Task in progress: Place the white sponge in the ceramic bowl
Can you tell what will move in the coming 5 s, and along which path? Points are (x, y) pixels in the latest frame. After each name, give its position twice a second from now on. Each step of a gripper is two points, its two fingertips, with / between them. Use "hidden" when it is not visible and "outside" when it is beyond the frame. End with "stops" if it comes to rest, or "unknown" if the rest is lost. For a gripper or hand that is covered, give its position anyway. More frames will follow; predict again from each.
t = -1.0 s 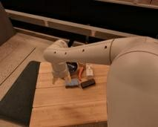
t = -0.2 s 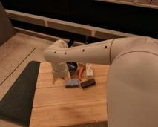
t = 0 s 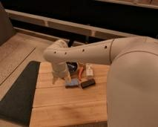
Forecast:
robot's right gripper: (55, 83)/(70, 82) (55, 83)/(70, 82) (55, 83)/(70, 82) (54, 78)/(69, 74) (58, 75)/(72, 71) (64, 80)/(78, 77) (68, 82)/(81, 79) (69, 82)/(82, 78) (65, 81)/(76, 75) (63, 81)/(74, 76) (64, 84)/(75, 79)

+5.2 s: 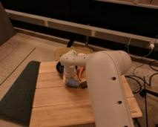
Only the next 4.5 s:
blue-grey sponge: (73, 84) (73, 84) (72, 83) (70, 83) (68, 81) (66, 76) (69, 71) (69, 67) (67, 64) hidden
robot's right gripper: (65, 84)/(75, 81) (70, 83)/(72, 82) (69, 81)/(70, 81) (67, 81)/(68, 80) (64, 77)/(64, 77) (61, 73)/(62, 72) (65, 68)/(66, 67) (67, 63)/(68, 62) (59, 65)/(62, 63) (56, 68)/(65, 61)

